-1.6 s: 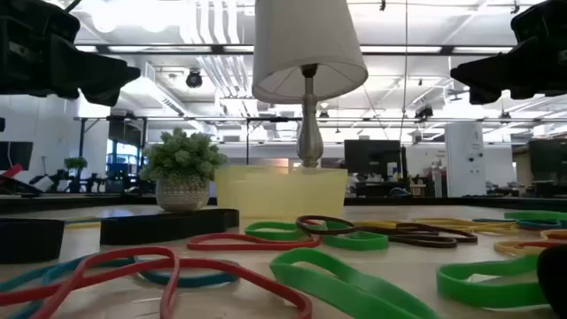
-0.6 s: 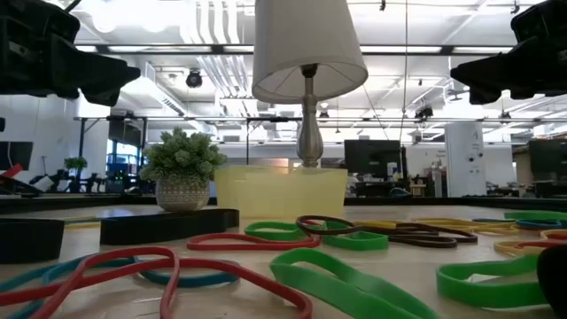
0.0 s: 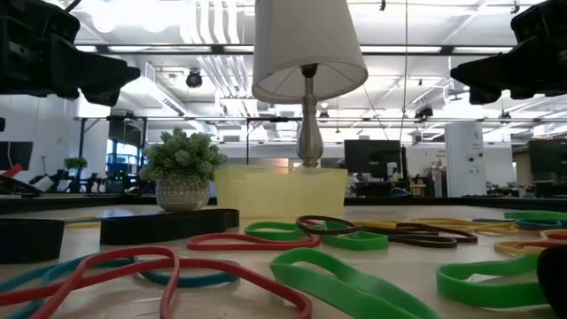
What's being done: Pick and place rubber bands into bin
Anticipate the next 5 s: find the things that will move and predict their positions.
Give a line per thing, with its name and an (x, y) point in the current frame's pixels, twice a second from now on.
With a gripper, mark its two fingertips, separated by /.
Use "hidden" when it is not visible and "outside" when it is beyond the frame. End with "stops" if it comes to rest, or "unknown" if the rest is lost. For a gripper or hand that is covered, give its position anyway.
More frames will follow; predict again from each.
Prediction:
robot's left gripper: (135, 76)/(123, 71) (135, 76)/(123, 71) (136, 77)/(125, 72) (137, 33)/(126, 20) outside (163, 45)/(152, 42) (160, 130)/(145, 127) (167, 150)/(152, 156) (175, 130)/(165, 128) (159, 163)/(136, 167) (141, 184)/(105, 188)
robot's right gripper: (457, 71)/(452, 73) (457, 70)/(452, 73) (459, 31)/(453, 36) outside/(462, 4) outside outside (413, 8)/(408, 12) (404, 98)/(400, 97) (408, 85)/(403, 85) (399, 78)/(396, 79) (402, 83)/(398, 84)

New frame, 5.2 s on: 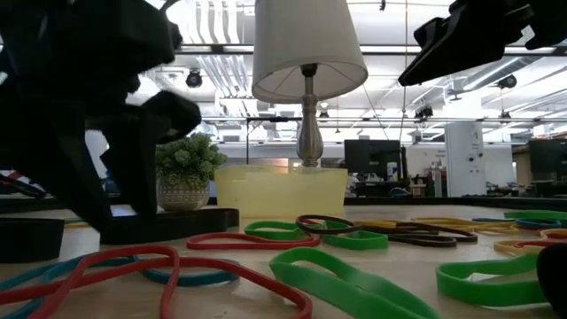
long black rubber band: (169, 227) (170, 227) (236, 170) (270, 144) (271, 136) (272, 149) (268, 174) (289, 206) stops
robot's left gripper: (141, 204)/(106, 210) (125, 222)/(121, 223) (250, 114)/(250, 115) (283, 93)/(283, 93) (285, 97)/(285, 97) (287, 114)/(287, 114) (277, 125)/(277, 130) (259, 104)/(258, 110) (224, 66)/(221, 69) (206, 78)/(201, 83) (202, 82)/(197, 87)
robot's right gripper: (406, 83)/(401, 84) (407, 85)/(402, 86) (408, 103)/(405, 103) (410, 108)/(407, 108) (413, 114)/(409, 113) (417, 125)/(414, 123) (417, 124)/(414, 123) (428, 111)/(421, 113) (408, 165)/(398, 162) (386, 201)/(380, 197) (403, 231)/(396, 228)

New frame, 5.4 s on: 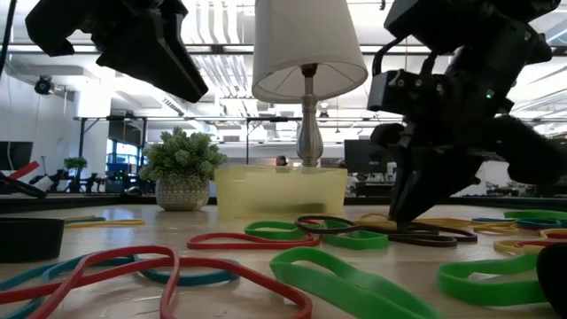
yellow rubber band: (442, 223) (419, 196) (450, 202) (441, 209) (440, 209) (438, 206) (408, 170) (352, 103) (321, 127) (301, 160) hidden
yellow rubber band: (383, 222) (382, 191) (421, 205) (422, 208) (421, 209) (422, 210) (423, 214) stops
robot's right gripper: (392, 223)/(391, 222) (372, 144)/(372, 144) (438, 190)/(438, 190) (428, 189)/(420, 181) (433, 206)/(426, 199) (423, 197)/(423, 197) (399, 129)/(399, 129) (340, 37)/(340, 37) (307, 85)/(307, 85) (299, 115)/(299, 115) (297, 125)/(298, 124)

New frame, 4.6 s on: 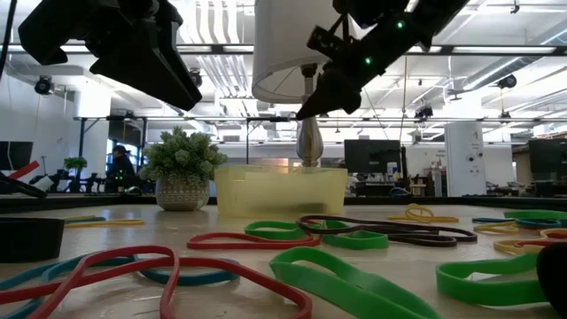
wide black rubber band: (23, 240) (23, 240) (23, 240) (28, 238) (52, 225) (76, 213) (135, 191) (216, 162) (276, 165) (299, 206) (299, 206)
robot's left gripper: (195, 87)/(190, 91) (196, 86)/(191, 90) (140, 110)/(122, 107) (89, 129)/(57, 122) (50, 201)/(8, 204) (43, 215)/(40, 216) (211, 117)/(211, 117) (262, 115)/(262, 115) (264, 132)/(265, 135) (257, 99)/(259, 103) (213, 33)/(211, 33)
robot's right gripper: (297, 117)/(297, 117) (296, 124)/(297, 124) (325, 134)/(318, 135) (405, 129)/(389, 133) (459, 132)/(442, 134) (455, 129)/(443, 131) (427, 128)/(420, 127) (429, 138)/(422, 136) (433, 147)/(427, 146) (463, 173)/(456, 171) (461, 173)/(453, 171)

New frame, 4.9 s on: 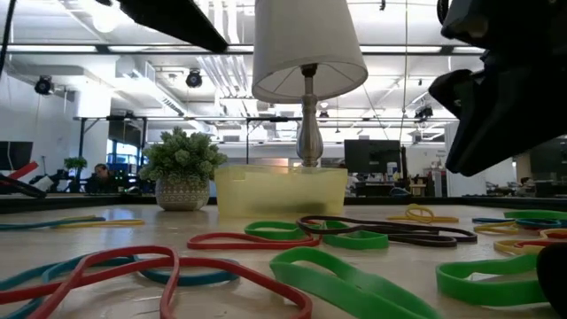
brown rubber band: (386, 229) (386, 229) (386, 229) (389, 206) (393, 169) (405, 168) (423, 190) (441, 213) (445, 217) stops
brown rubber band: (414, 236) (414, 236) (414, 236) (416, 217) (421, 186) (426, 185) (433, 203) (439, 221) stops
robot's left gripper: (223, 36)/(222, 35) (208, 32)/(206, 33) (207, 33)/(205, 33) (207, 33)/(205, 33) (205, 35)/(203, 36) stops
robot's right gripper: (460, 172)/(452, 171) (451, 222)/(439, 219) (448, 234)/(433, 229) (442, 236)/(442, 236) (423, 133)/(423, 133) (435, 143)/(435, 143) (456, 163)/(449, 160) (444, 180)/(434, 171) (446, 206)/(438, 199) (443, 209)/(438, 205) (436, 209)/(433, 206)

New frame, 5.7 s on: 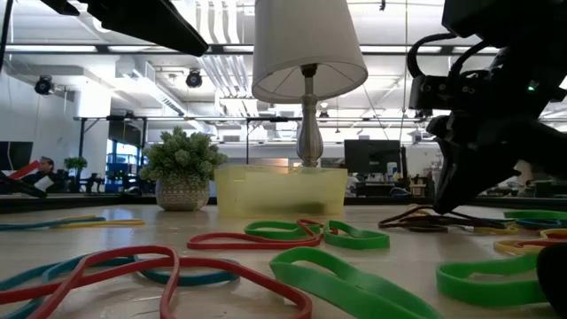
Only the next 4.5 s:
brown rubber band: (444, 217) (430, 189) (369, 58) (316, 103) (304, 152) (305, 183) (299, 207) stops
robot's left gripper: (204, 37)/(202, 37) (204, 37)/(202, 37) (204, 37)/(202, 37) (204, 36)/(202, 37) (204, 37)/(202, 37) (204, 36)/(202, 37) (187, 52)/(181, 49) (79, 151)/(67, 150) (9, 181)/outside (16, 200)/(1, 204)
robot's right gripper: (437, 211)/(437, 211) (412, 148)/(412, 148) (365, 14)/(365, 14) (318, 57)/(318, 57) (294, 111)/(294, 111) (300, 148)/(300, 148) (294, 132)/(295, 131) (339, 107)/(332, 109) (369, 88)/(358, 91) (367, 84)/(358, 88)

